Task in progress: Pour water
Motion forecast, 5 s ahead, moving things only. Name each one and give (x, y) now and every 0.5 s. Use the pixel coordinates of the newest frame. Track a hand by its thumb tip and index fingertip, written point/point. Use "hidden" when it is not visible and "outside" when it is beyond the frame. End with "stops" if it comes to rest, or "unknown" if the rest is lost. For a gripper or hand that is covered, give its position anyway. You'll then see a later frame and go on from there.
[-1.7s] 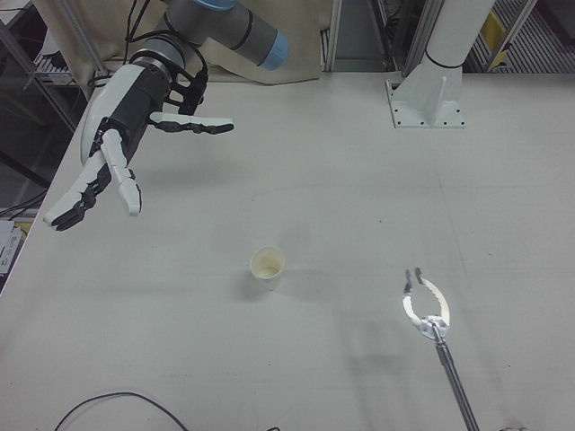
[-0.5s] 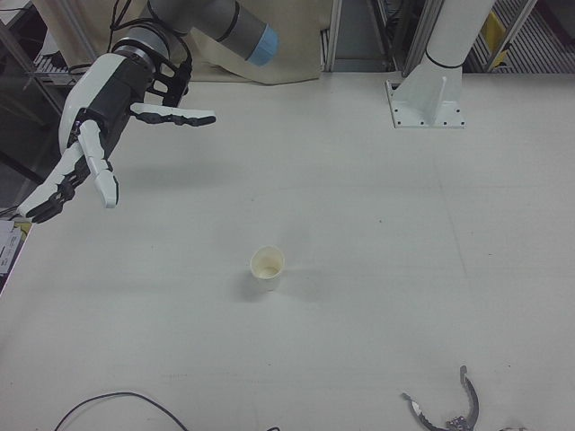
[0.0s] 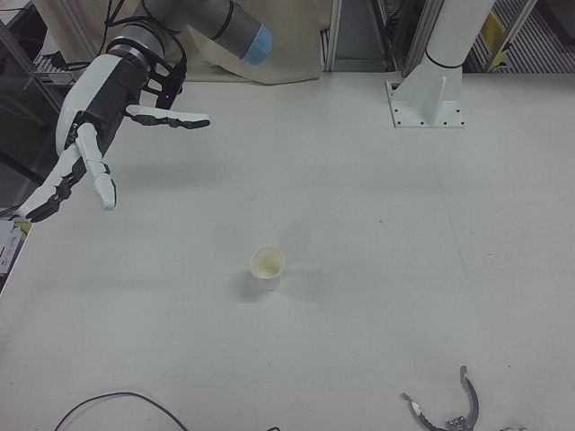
left robot hand: (209, 121)/(109, 208) (211, 126)/(113, 213) (212, 131)/(117, 218) (214, 133)/(119, 221) (215, 132)/(121, 220) (216, 132)/(122, 220) (216, 132)/(122, 220) (214, 133)/(119, 221) stops

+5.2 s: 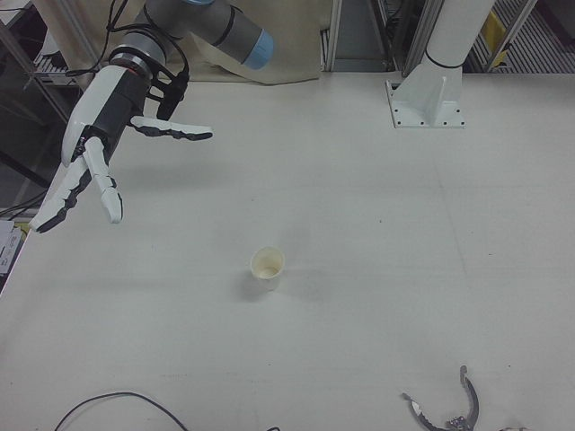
left robot hand: (212, 134)/(115, 222) (212, 134)/(115, 221) (211, 134)/(115, 221) (211, 133)/(114, 221) (210, 133)/(113, 221) (210, 133)/(112, 220) (209, 133)/(111, 220) (203, 141)/(103, 230) (194, 154)/(92, 245) stops

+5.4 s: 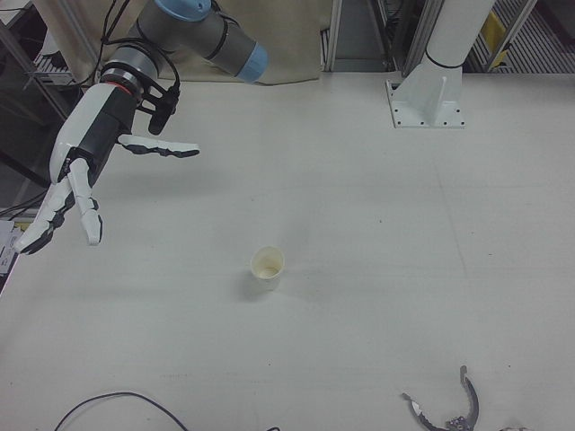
white paper cup: (268, 268) (268, 268) (268, 268) (268, 268) (268, 268) (268, 268) (268, 268) (268, 267) (269, 266) (275, 261) (280, 256)
left robot hand: (199, 151)/(94, 243) (201, 194)/(116, 288) (221, 219)/(156, 313) (250, 228)/(200, 317) (276, 220)/(231, 296) (279, 226)/(236, 302) (279, 233)/(239, 310) (287, 235)/(252, 309) (295, 237)/(267, 306) (288, 236)/(278, 293) (280, 236)/(289, 279)

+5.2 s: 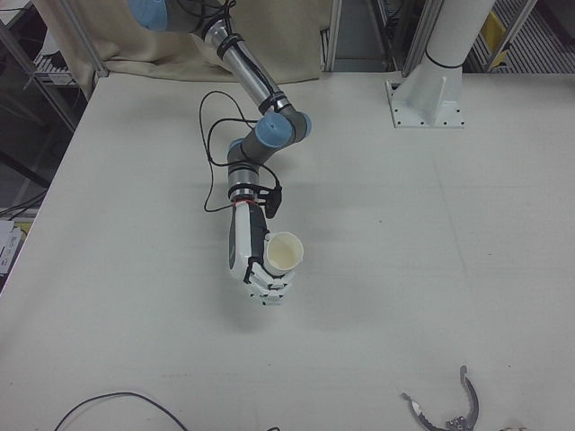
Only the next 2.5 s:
white paper cup: (283, 254) (323, 233) (362, 211) hidden hidden hidden
beige paper cup: hidden hidden (534, 209) (519, 204) (490, 194) (462, 184)
left robot hand: (277, 235)/(294, 273) (314, 215)/(334, 257) (351, 196)/(375, 242) (392, 180)/(417, 222) (436, 167)/(460, 198) (481, 154)/(503, 174)
right robot hand: outside outside (517, 194)/(517, 220) (506, 190)/(506, 215) (484, 182)/(484, 206) (462, 174)/(462, 198)

